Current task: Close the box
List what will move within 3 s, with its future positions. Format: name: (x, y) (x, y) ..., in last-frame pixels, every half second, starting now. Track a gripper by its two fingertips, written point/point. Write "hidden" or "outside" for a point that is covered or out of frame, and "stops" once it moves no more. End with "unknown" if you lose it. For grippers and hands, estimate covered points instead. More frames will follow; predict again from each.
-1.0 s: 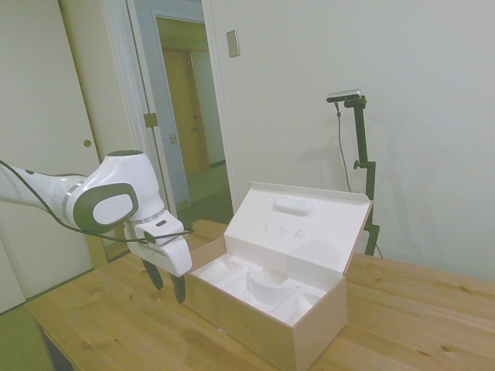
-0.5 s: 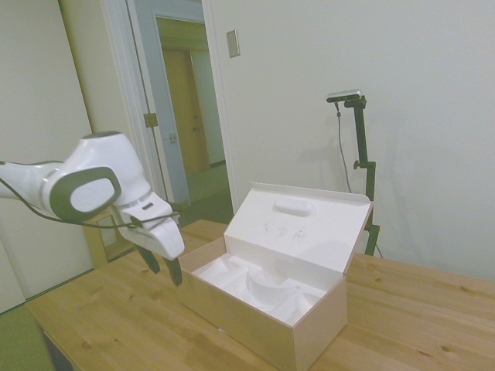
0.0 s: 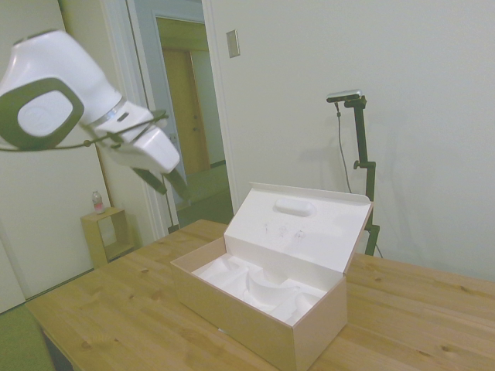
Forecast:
gripper: (187, 197)/(166, 192) (233, 140)/(211, 140) (280, 137)/(258, 136) (310, 162)/(289, 161) (330, 191)/(309, 189) (326, 201)/(306, 198) (266, 185)/(247, 181)

